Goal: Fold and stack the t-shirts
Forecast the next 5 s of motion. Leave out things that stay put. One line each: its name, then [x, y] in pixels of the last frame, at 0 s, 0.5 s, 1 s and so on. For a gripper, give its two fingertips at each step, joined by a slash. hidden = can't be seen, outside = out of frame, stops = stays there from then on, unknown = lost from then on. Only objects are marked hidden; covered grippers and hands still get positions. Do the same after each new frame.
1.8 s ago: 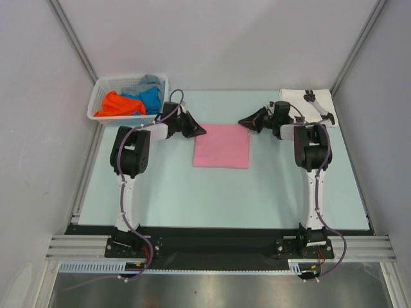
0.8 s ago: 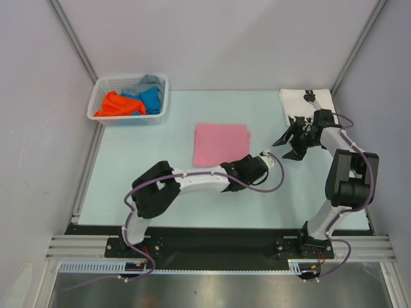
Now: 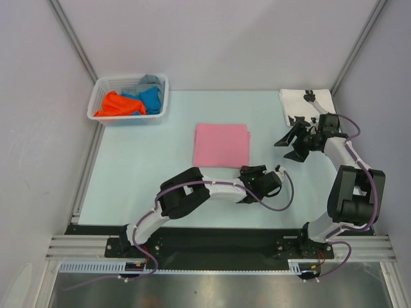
robot's left gripper: [244, 167]/[245, 170] [246, 166]/[246, 166] [245, 167]/[245, 167] [242, 159]/[242, 159] [240, 158]/[240, 158] [238, 154]/[238, 154] [237, 155]/[237, 155] [236, 154]/[236, 154] [236, 154]/[236, 154] [235, 155]/[235, 155] [228, 152]/[236, 160]
robot's right gripper: [276, 145]/[284, 155] [274, 149]/[283, 160] [271, 149]/[279, 161] [265, 147]/[273, 160] [250, 145]/[257, 158] [241, 135]/[248, 145] [237, 135]/[244, 143] [238, 137]/[244, 147] [239, 136]/[243, 145] [240, 136]/[241, 140] [243, 133]/[243, 133]

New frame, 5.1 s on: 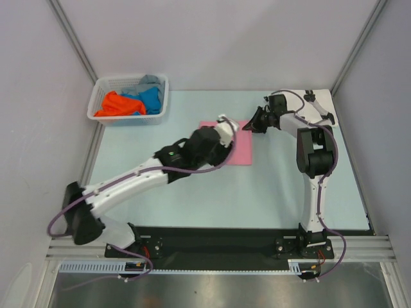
folded pink t-shirt: [225, 143] [253, 127] [285, 105] [288, 105] [296, 99] [290, 98] [296, 98] stops
robot's left gripper: [218, 147]/[227, 154] [191, 162]/[201, 167] [182, 166]/[191, 171] [181, 173]/[189, 177] stops
robot's right gripper: [245, 130]/[245, 130] [266, 108]/[266, 108] [286, 83]/[286, 83] [290, 84]/[290, 84] [299, 75]/[299, 75] [299, 74]/[299, 74] [300, 74]/[300, 74] [301, 79]/[301, 79] [303, 77]/[303, 77] stops

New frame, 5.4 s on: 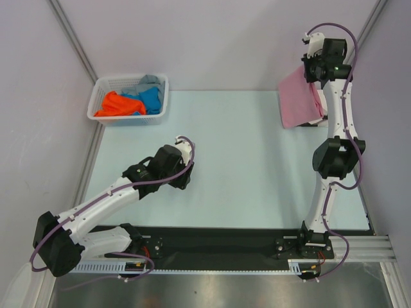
folded pink t-shirt: [299, 99] [300, 101] [301, 101] [302, 101] [305, 101] [305, 102] [306, 103] [308, 105] [311, 106] stops
robot's right gripper: [307, 75]/[307, 75] [307, 77]/[307, 77] [310, 76]/[310, 76] [311, 77]/[311, 77] [318, 77]/[318, 77] [319, 79]/[319, 79] [324, 81]/[324, 81] [326, 87]/[326, 87] [325, 91]/[337, 91] [311, 55]/[332, 55] [259, 136]/[273, 147]

